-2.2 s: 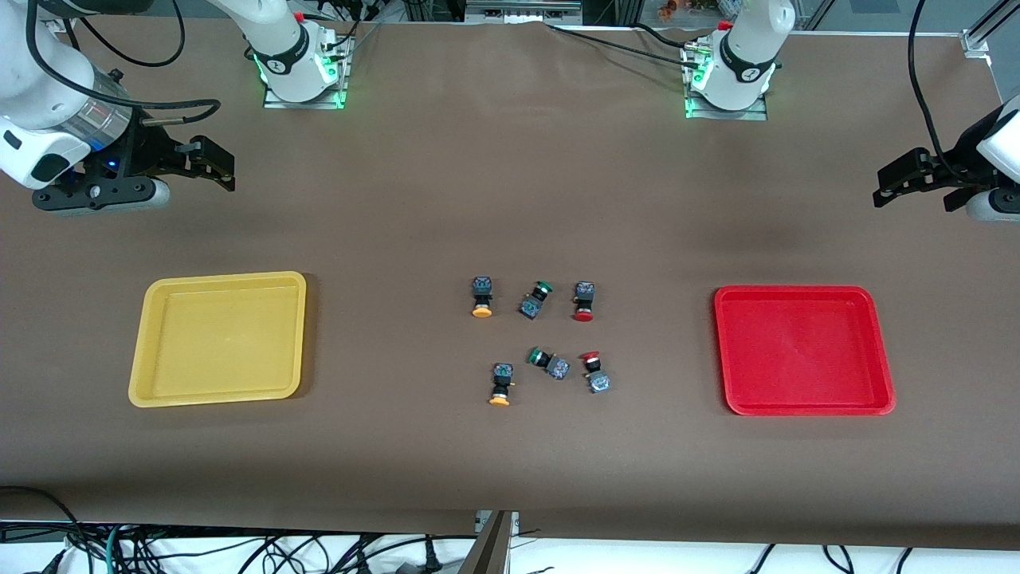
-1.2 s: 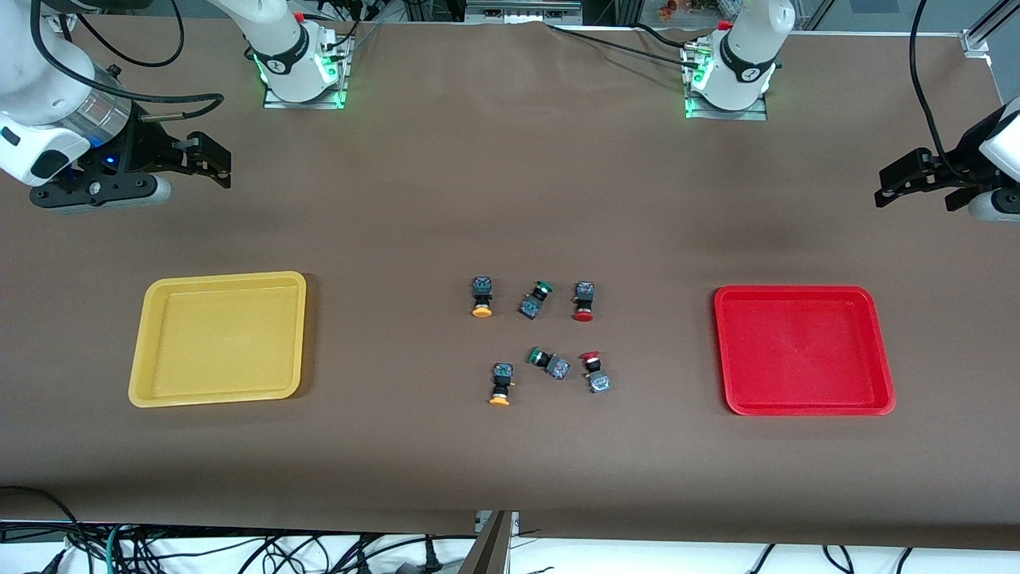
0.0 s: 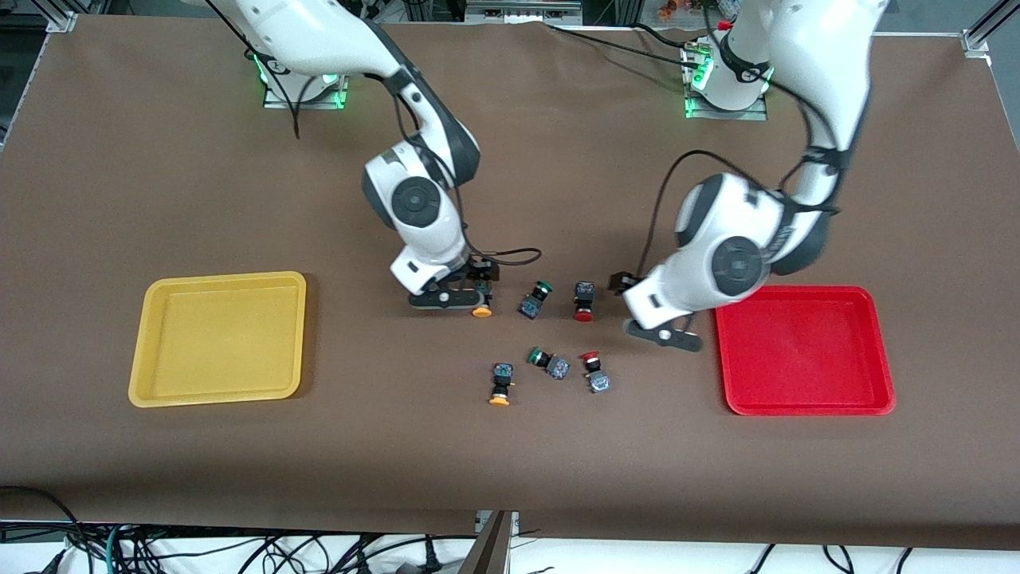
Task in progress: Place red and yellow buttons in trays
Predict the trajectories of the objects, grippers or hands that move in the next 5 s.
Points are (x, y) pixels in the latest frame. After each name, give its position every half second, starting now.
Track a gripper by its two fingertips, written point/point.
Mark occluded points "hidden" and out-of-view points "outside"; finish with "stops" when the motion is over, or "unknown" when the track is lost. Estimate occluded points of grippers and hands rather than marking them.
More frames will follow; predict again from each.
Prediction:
yellow push button: (481, 297) (481, 297) (446, 302) (361, 315) (276, 328) (228, 339) (238, 346) (242, 349) (242, 349) (242, 349) hidden
yellow push button: (502, 383) (502, 383) (502, 383) (502, 383) (502, 383) (502, 383) (502, 383) (502, 383) (500, 383) (474, 387) (355, 387)
red push button: (583, 301) hidden hidden hidden hidden (776, 332) (776, 342) hidden hidden (779, 352) (779, 352)
robot's left gripper: (618, 291)/(661, 303) (577, 289)/(617, 297) (572, 291)/(607, 298) (589, 297)/(607, 300) (687, 311)/(708, 311) (795, 342)/(815, 345) (772, 343)/(795, 347) (760, 341)/(804, 351) (681, 359)/(727, 358) (580, 371)/(620, 359) (580, 367)/(622, 359)
robot's right gripper: (441, 284)/(484, 283) (460, 289)/(500, 288) (473, 293)/(490, 293) (416, 310)/(435, 308) (229, 339)/(249, 331) (231, 350)/(261, 338) (349, 352)/(394, 347) (449, 372)/(491, 374) (481, 376)/(518, 378) (472, 386)/(491, 387) (346, 388)/(366, 382)

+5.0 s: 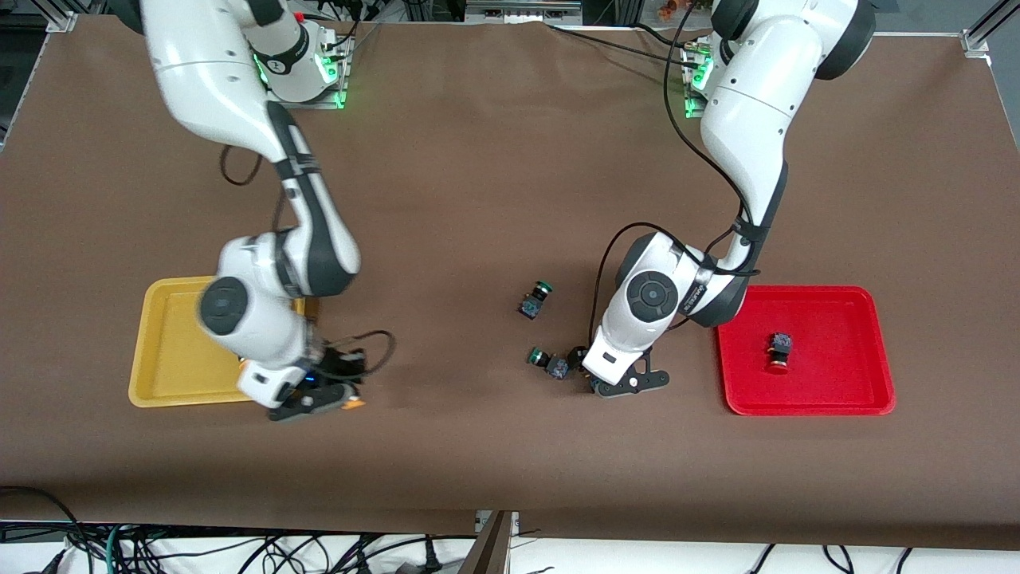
yellow push button: (347, 387) (275, 327) stops
red push button: hidden hidden hidden hidden (859, 352) (834, 357) stops
robot's left gripper: (581, 367)/(622, 360) (593, 373)/(612, 370) (633, 373)/(651, 368) (740, 346)/(762, 344) (846, 346)/(867, 349) (821, 352)/(845, 356) (837, 335)/(886, 349) (860, 282)/(921, 298) (866, 247)/(935, 254) (881, 224)/(948, 221) (874, 219)/(937, 216)
robot's right gripper: (336, 386)/(356, 379) (266, 332)/(283, 325) (249, 320)/(291, 308) (225, 268)/(277, 260) (184, 230)/(243, 223) stops

